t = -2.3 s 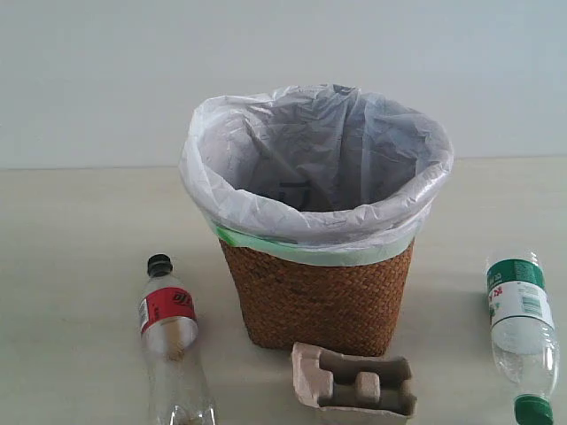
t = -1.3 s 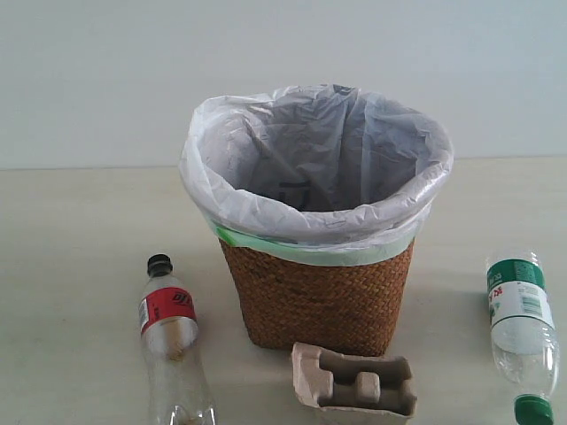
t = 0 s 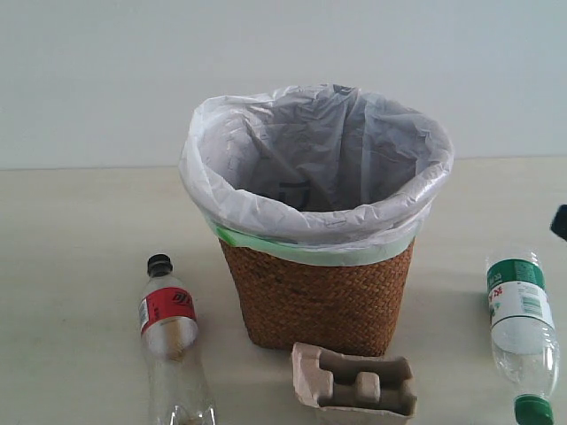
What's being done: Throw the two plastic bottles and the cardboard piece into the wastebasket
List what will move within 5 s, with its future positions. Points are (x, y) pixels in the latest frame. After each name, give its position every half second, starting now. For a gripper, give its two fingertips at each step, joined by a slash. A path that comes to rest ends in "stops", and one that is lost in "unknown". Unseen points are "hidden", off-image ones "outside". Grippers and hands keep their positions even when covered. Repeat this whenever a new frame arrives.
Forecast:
clear bottle with green label: (523, 335) (523, 335) (523, 335) (525, 330) (534, 269) (557, 99) hidden (499, 19) hidden (329, 120) (330, 214)
right gripper: (553, 228)/(565, 237) (512, 216)/(562, 213) (499, 298)/(565, 292) (494, 324)/(561, 320) (498, 292)/(558, 290) (522, 134)/(563, 136) outside outside outside outside outside

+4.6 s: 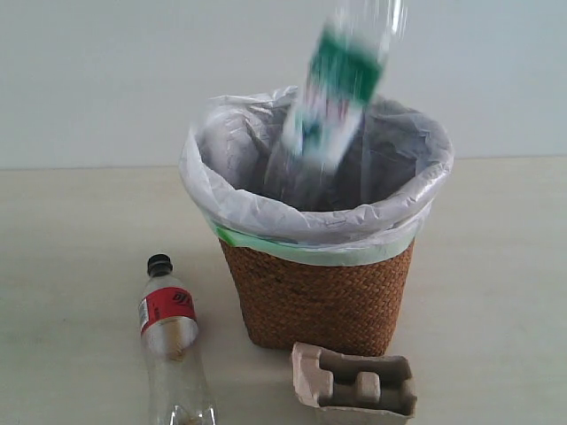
clear bottle with green label: (329, 120) (330, 214) stops
right gripper: outside outside outside outside outside outside outside outside (390, 390)/(413, 405) (366, 413)/(392, 423) (367, 409)/(382, 423)

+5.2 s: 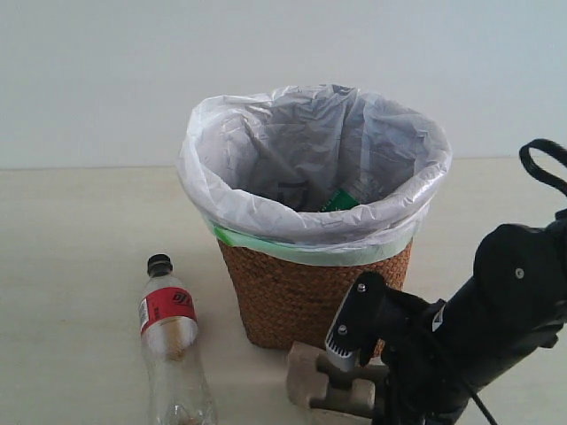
brown molded cardboard piece: (346, 390) (320, 401) (318, 403) (318, 403) (318, 403) (318, 403) (387, 380) (474, 351) hidden hidden (526, 64)
right gripper: (369, 406)/(377, 423) (358, 410)/(369, 423) (355, 413)/(365, 423) (336, 407)/(342, 423) (313, 397)/(317, 423) (312, 398)/(315, 423) (371, 373)/(379, 398) (446, 341)/(461, 365) outside outside (507, 66)/(507, 115)

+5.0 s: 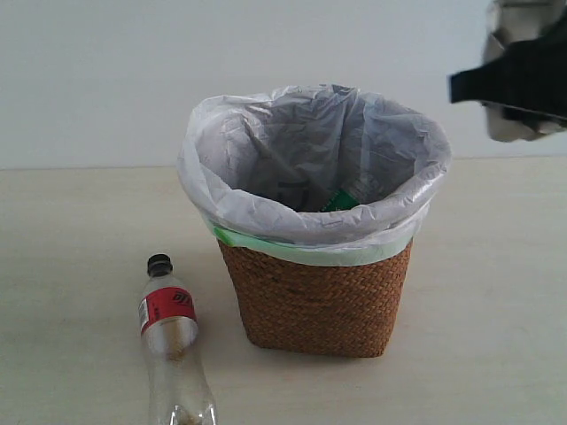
right gripper: (507, 66)/(507, 115) outside outside outside (549, 123)/(565, 121) outside (532, 342)/(538, 374) (413, 349)/(420, 387) (193, 377)/(200, 410) (150, 374)/(155, 403) (438, 261)/(427, 300)

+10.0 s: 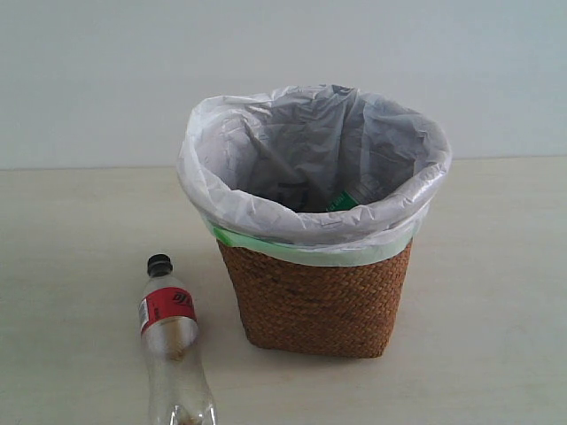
clear bottle with red label: (174, 350) (174, 350) (174, 350) (182, 348) (212, 342) (200, 345) (182, 346) (150, 350) hidden hidden hidden
left gripper: outside outside (36, 272)/(91, 241) (135, 355)/(192, 324) (129, 375)/(192, 344) (161, 357)/(221, 322) (155, 395)/(213, 365) (126, 393)/(172, 386) outside outside outside

